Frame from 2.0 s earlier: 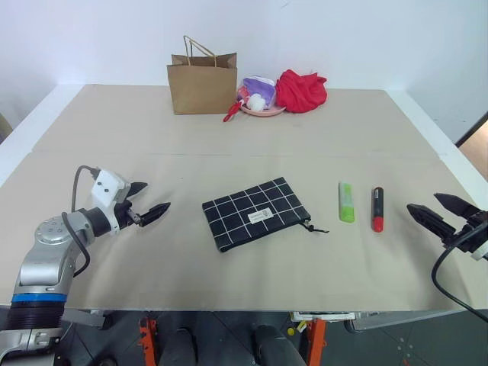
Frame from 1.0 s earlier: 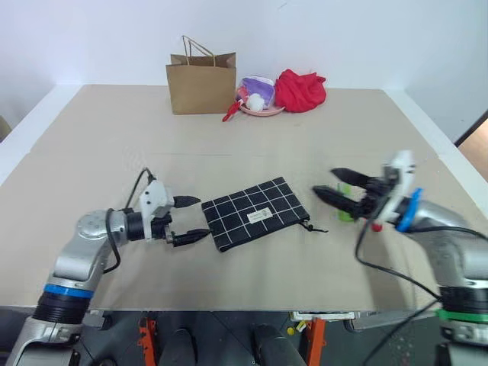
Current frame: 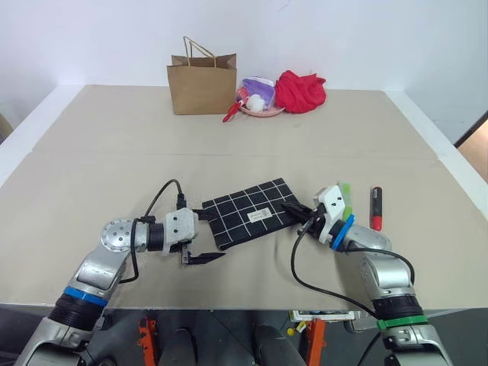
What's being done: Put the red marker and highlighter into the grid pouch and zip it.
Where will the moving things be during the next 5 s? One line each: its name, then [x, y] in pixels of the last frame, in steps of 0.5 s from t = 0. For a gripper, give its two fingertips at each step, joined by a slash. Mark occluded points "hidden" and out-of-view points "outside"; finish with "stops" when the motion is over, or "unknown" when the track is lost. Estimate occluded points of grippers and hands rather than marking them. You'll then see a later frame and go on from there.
black grid pouch: [256, 213] [256, 212] [255, 208] [257, 206] [261, 204] [263, 203] [264, 204] [264, 203] [266, 204] [266, 203] [264, 200]
left gripper: [219, 216]/[226, 253] [233, 214]/[236, 250] [234, 227]/[236, 231] [235, 224]/[236, 228] [237, 218]/[237, 221] [237, 213]/[237, 217] [239, 216]/[239, 219] [239, 217]/[239, 220] [241, 217]/[241, 220] stops
right gripper: [281, 204]/[286, 201] [280, 205]/[285, 202] [282, 195]/[289, 189] [289, 185]/[302, 176] [300, 204]/[319, 193] [306, 217]/[332, 205] [309, 208]/[316, 204] [312, 204]/[316, 201] [273, 207]/[277, 204] [247, 210]/[250, 207] [230, 208]/[233, 205]

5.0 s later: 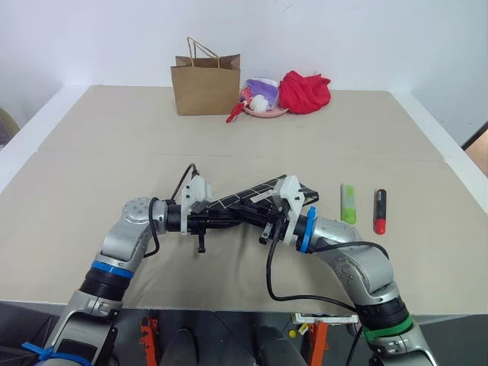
black grid pouch: [264, 200] [270, 206] [272, 210] [273, 210] [275, 213] [277, 212] [279, 212] [280, 213] stops
green highlighter: [346, 202] hidden [346, 202] [346, 202] [336, 199] [335, 165] [316, 228] [321, 233] [314, 226] [315, 223] [285, 215]
left gripper: [245, 217]/[245, 220] [249, 217]/[249, 220] [246, 218]/[246, 221] [246, 217]/[246, 220] [247, 216]/[247, 219] [247, 217]/[247, 220] [249, 216]/[249, 219] [250, 215]/[250, 218] [252, 217]/[252, 220] [252, 219]/[252, 222] [258, 220]/[258, 223]
right gripper: [230, 208]/[233, 205] [259, 221]/[273, 203] [338, 194]/[370, 195] [327, 207]/[361, 207] [333, 208]/[348, 206] [334, 178]/[347, 172] [335, 241]/[339, 226] [339, 246]/[342, 232] [331, 236]/[336, 223] [332, 233]/[337, 220] [308, 233]/[311, 214]

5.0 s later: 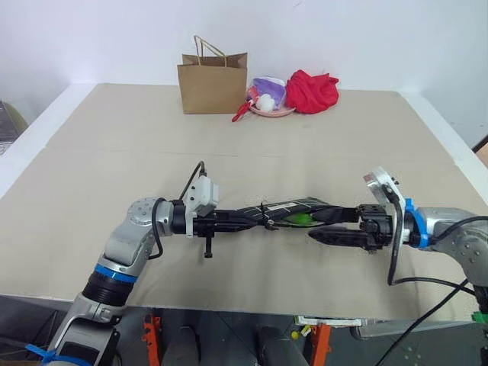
green highlighter: [285, 215] [294, 219] [296, 220] [297, 222] [298, 223] [298, 223] [298, 223] hidden hidden hidden hidden
red-capped black marker: hidden [384, 212] [388, 213] [374, 208] [360, 179] [335, 240] [331, 230] [308, 221] [293, 218] [284, 217] hidden
right gripper: [308, 233]/[311, 214] [367, 208]/[387, 198] [361, 220]/[398, 218] [372, 223]/[385, 220] [365, 197]/[376, 190] [357, 256]/[362, 242] [350, 245]/[357, 233] [324, 237]/[330, 221] [302, 242]/[306, 210] [274, 238]/[277, 200] [256, 230]/[257, 205]

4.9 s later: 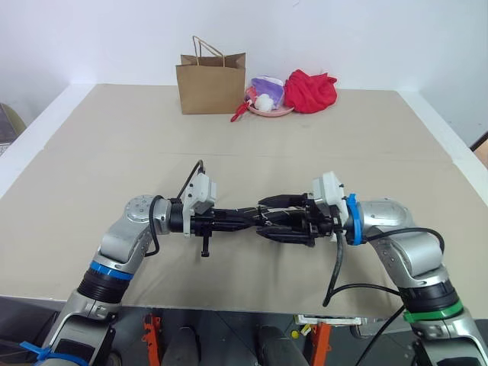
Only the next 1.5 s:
black grid pouch: [282, 217] [282, 218] [280, 216] [273, 227]
left gripper: [255, 220]/[255, 223] [255, 220]/[255, 223] [252, 220]/[252, 223] [247, 216]/[247, 236]
right gripper: [256, 231]/[258, 202] [256, 224]/[256, 216] [320, 220]/[321, 216] [338, 215]/[342, 200]

